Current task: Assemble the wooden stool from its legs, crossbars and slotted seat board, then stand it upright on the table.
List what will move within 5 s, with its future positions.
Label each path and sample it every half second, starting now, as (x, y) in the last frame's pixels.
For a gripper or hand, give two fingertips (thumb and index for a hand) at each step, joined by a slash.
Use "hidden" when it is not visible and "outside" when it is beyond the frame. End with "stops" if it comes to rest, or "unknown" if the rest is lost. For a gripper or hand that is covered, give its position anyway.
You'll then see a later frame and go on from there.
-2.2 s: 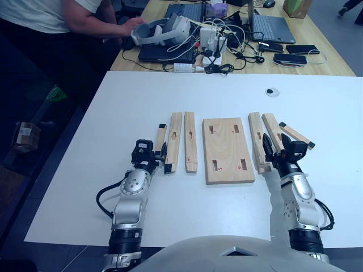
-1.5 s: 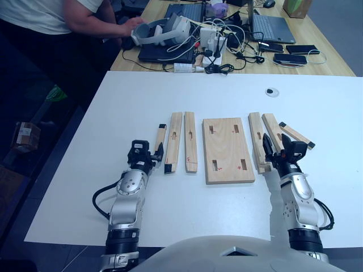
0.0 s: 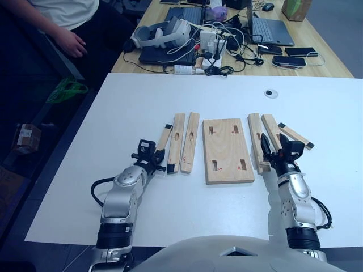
short wooden crossbar with black ends: (163, 140) (182, 98) (199, 99) (216, 111) (226, 117) (248, 106) (274, 91) (246, 101) (221, 110) (245, 97) (285, 93)
left gripper: (157, 148)/(164, 150) (175, 110)/(180, 112) (192, 110)/(197, 112) (209, 119)/(213, 122) (219, 124)/(223, 126) (208, 105)/(221, 109) (169, 69)/(198, 73) (182, 62)/(212, 67) (211, 70)/(238, 76) (184, 58)/(212, 62) (146, 49)/(176, 50)
right gripper: (263, 133)/(280, 133) (244, 120)/(257, 103) (234, 121)/(240, 103) (226, 126)/(225, 110) (220, 125)/(216, 116) (240, 109)/(240, 102) (267, 87)/(273, 82) (240, 97)/(248, 93) (212, 110)/(221, 104) (239, 96)/(246, 92) (283, 86)/(288, 85)
hand on the left: (86, 44)/(87, 53) (83, 47)/(80, 52) (89, 48)/(84, 53) (97, 47)/(90, 55) (105, 47)/(100, 58) (103, 64)/(101, 73) (99, 80)/(100, 85) (98, 81)/(100, 86) (98, 82)/(99, 87) outside outside

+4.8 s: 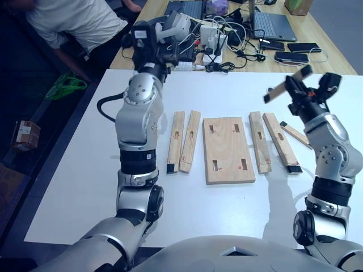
short wooden crossbar with black ends: (288, 84) (280, 106) (274, 123) (275, 122) (274, 121) (269, 121) (269, 122) (269, 121) (268, 120) (261, 123) (250, 128)
left gripper: (146, 39)/(176, 40) (145, 64)/(175, 64) (145, 83)/(174, 82) (146, 80)/(175, 80) (147, 78)/(176, 78) (147, 77)/(176, 77) stops
right gripper: (286, 78)/(292, 76) (279, 100)/(284, 98) (273, 117)/(278, 116) (274, 117)/(278, 116) (271, 116)/(277, 115) (265, 117)/(271, 115) (265, 117)/(272, 116) (264, 116)/(278, 115) (258, 93)/(272, 91) (253, 86)/(267, 83) (250, 89)/(263, 86)
hand on the left: outside outside outside outside (96, 61)/(97, 70) (103, 70)/(102, 77) (114, 60)/(112, 68) (113, 61)/(110, 70) stops
hand on the right: (135, 11)/(141, 10) (135, 12)/(141, 10) (134, 13)/(141, 11) (134, 15)/(140, 14) outside outside (121, 27)/(115, 28) (126, 33)/(120, 34) (132, 24)/(125, 24) (134, 20)/(126, 20) (134, 20)/(126, 20)

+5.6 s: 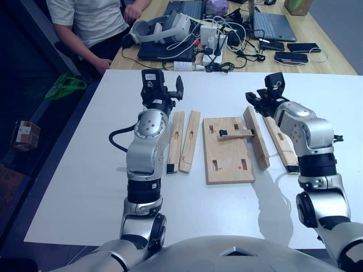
short wooden crossbar with black ends: (237, 134) (241, 134) (247, 131) (236, 107) (207, 125) (218, 109) (252, 124) (269, 134) (262, 140) (246, 139) (234, 119)
wooden leg marked 4: (256, 138) (262, 138) (267, 129) (253, 97) (219, 96) (239, 87) (274, 118) (294, 137) (291, 137) (278, 128) (264, 110)
slotted wooden seat board: (227, 150) (227, 150) (227, 150) (227, 150) (227, 150) (228, 150) (229, 150) (230, 150) (228, 151) (226, 145) (222, 126)
left gripper: (150, 75)/(179, 75) (154, 75)/(183, 75) (155, 73)/(184, 74) (156, 64)/(186, 64) (179, 46)/(210, 49) (161, 40)/(193, 41) (132, 63)/(163, 59) (116, 76)/(145, 71) (117, 76)/(146, 70) (117, 72)/(146, 67) (116, 62)/(146, 57)
right gripper: (246, 94)/(258, 90) (251, 117)/(257, 113) (251, 110)/(258, 106) (237, 75)/(245, 69) (216, 80)/(227, 71) (243, 71)/(254, 65) (287, 104)/(296, 101) (311, 125)/(319, 123) (305, 124)/(313, 123) (284, 117)/(294, 115) (268, 99)/(278, 97)
hand on the right: (134, 20)/(126, 20) (133, 18)/(125, 19) (133, 18)/(125, 19) (133, 18)/(125, 19) (133, 18)/(125, 19) (133, 18)/(125, 19) (134, 21)/(126, 21) (134, 23)/(126, 23) (134, 24)/(126, 25) (135, 25)/(127, 26) (135, 26)/(128, 28)

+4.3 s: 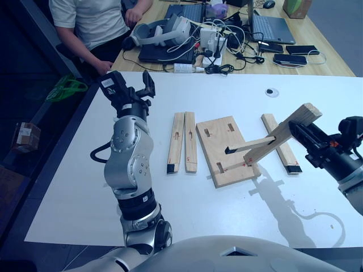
short wooden crossbar with black ends: (250, 145) (238, 126) (243, 114) (243, 114) (242, 114) (242, 114) (242, 114) (242, 114) (232, 115) stops
wooden leg with black tip: (176, 142) (174, 143) (174, 143) (174, 143) (174, 143) (174, 143) (172, 143) (168, 142) (167, 142) stops
wooden leg marked 3: (191, 142) (189, 141) (189, 141) (189, 141) (189, 141) (189, 141) (189, 141) (189, 141) (188, 140) (184, 139) (183, 138)
wooden leg marked 4: (283, 134) (269, 116) (272, 103) (272, 103) (271, 104) (271, 104) (271, 104) (271, 104) (263, 108) stops
slotted wooden seat board: (227, 151) (223, 133) (227, 122) (227, 122) (227, 122) (227, 122) (227, 122) (227, 122) (223, 122) stops
left gripper: (117, 75)/(146, 70) (116, 66)/(146, 60) (117, 59)/(148, 54) (119, 64)/(149, 59) (162, 130)/(183, 136) (177, 137)/(197, 145) (180, 144)/(198, 153) (179, 145)/(196, 155) (177, 141)/(195, 150) (180, 143)/(196, 151) (178, 144)/(192, 150)
right gripper: (289, 122)/(299, 121) (273, 105)/(283, 103) (274, 92)/(289, 94) (332, 13)/(349, 10) (241, 163)/(254, 150) (232, 155)/(247, 144) (231, 140)/(249, 134) (241, 140)/(259, 135) (233, 144)/(250, 140) stops
hand on the right: (135, 25)/(127, 26) (135, 26)/(127, 27) (134, 22)/(126, 22) (134, 22)/(126, 22) (134, 24)/(126, 25) (137, 18)/(133, 19) (144, 2)/(150, 3) (147, 3)/(153, 3) stops

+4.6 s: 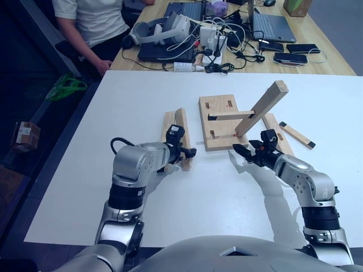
wooden leg with black tip: (167, 142) (164, 142) (161, 143) stops
wooden leg marked 3: (184, 139) (183, 138) (183, 138) (176, 115) (142, 44) (119, 3) hidden hidden (178, 2) (179, 1) (192, 1)
left gripper: (181, 144)/(196, 151) (177, 144)/(191, 150) (174, 145)/(185, 150) (168, 122)/(180, 126) (137, 65)/(152, 66) (108, 20)/(126, 20) (102, 1)/(119, 0) (142, 0)/(156, 1) (167, 0)/(181, 7) (169, 0)/(182, 7) (167, 6)/(182, 20)
right gripper: (233, 145)/(249, 141) (233, 144)/(250, 140) (234, 143)/(251, 140) (239, 146)/(255, 142) (237, 143)/(251, 139) (257, 107)/(267, 101) (278, 36)/(287, 29) (231, 0)/(253, 0) (214, 0)/(232, 0) (212, 0)/(225, 0) (220, 0)/(232, 0)

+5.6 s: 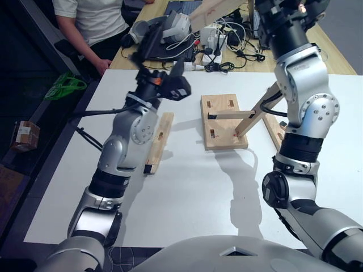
wooden leg marked 3: (228, 2) (217, 20) (196, 24) (188, 25) (189, 28) (192, 30) (194, 31) (197, 33) (230, 16) (215, 19) (234, 74)
left gripper: (161, 24)/(181, 59) (139, 0)/(178, 0) (164, 0)/(205, 0) (172, 0)/(218, 0) (173, 0)/(221, 2) (173, 3)/(220, 4) (174, 6)/(219, 6) (174, 10)/(218, 7) outside (85, 0)/(124, 0) (86, 0)/(126, 0)
right gripper: (248, 0)/(259, 0) (214, 5)/(231, 5) (184, 35)/(204, 24) (178, 39)/(201, 28) (182, 46)/(204, 34) (186, 49)/(207, 36) (188, 50)/(208, 37) (190, 51)/(210, 38) (226, 10)/(242, 8) (212, 0)/(228, 0) (222, 94)/(239, 83)
hand on the right: (147, 2)/(153, 2) outside outside outside outside outside outside outside (129, 28)/(125, 33) (129, 30)/(123, 36) (129, 31)/(123, 37)

